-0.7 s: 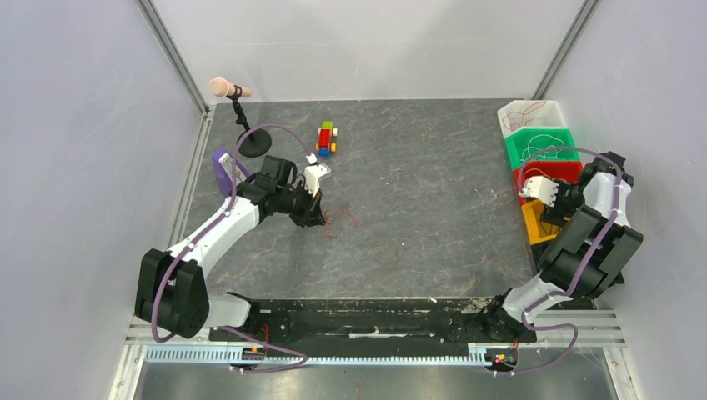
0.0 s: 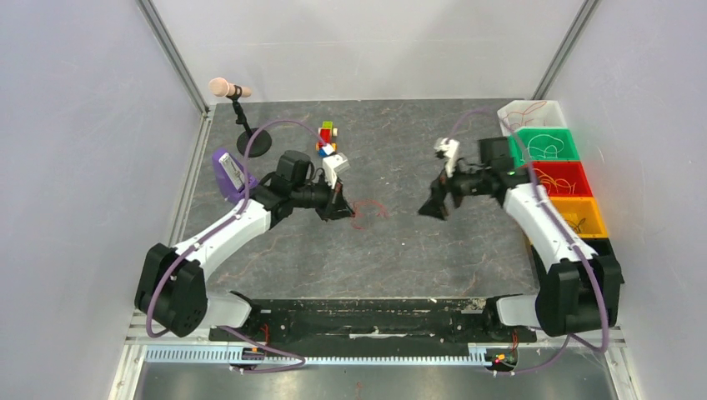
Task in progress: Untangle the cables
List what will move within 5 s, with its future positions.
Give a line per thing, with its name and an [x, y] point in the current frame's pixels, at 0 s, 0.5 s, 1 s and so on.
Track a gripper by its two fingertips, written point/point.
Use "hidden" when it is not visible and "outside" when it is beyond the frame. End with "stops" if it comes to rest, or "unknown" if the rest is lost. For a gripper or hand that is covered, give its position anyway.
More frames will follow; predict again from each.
thin red cable: [369, 212] [371, 218] [373, 221] [366, 217] [394, 195] hidden hidden hidden [547, 269] hidden hidden
robot's left gripper: [355, 213]/[355, 213] [369, 219]/[369, 219] [359, 219]/[359, 219] [352, 216]/[352, 216] [339, 219]/[340, 220] [339, 219]/[348, 232] stops
robot's right gripper: [419, 210]/[430, 188] [375, 219]/[380, 208] [384, 212]/[393, 193] [384, 218]/[384, 218] [442, 177]/[442, 177] [555, 177]/[555, 176] [593, 191]/[594, 191] [600, 214]/[601, 214] [603, 226]/[604, 226] [618, 223]/[619, 223] [570, 263]/[570, 263]

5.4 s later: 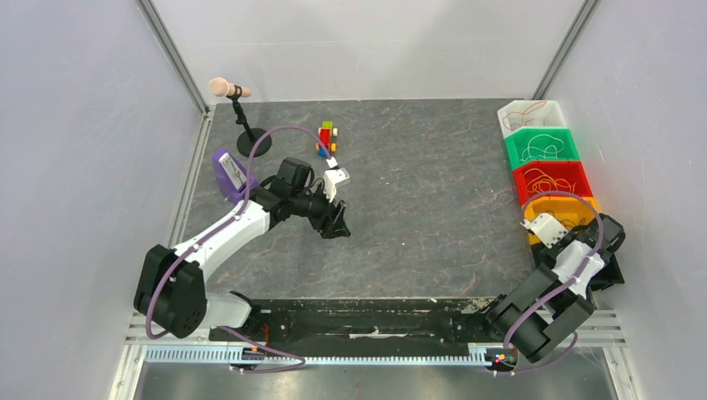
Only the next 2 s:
robot's left gripper: [341, 219]/[350, 233] [340, 218]/[349, 233] [340, 219]/[349, 233] [336, 219]/[346, 235] [303, 182]/[321, 188]
robot's right gripper: [575, 262]/[575, 262] [576, 266]/[578, 265] [574, 264]/[596, 246] [555, 257]/[582, 233] [464, 199]/[488, 178]

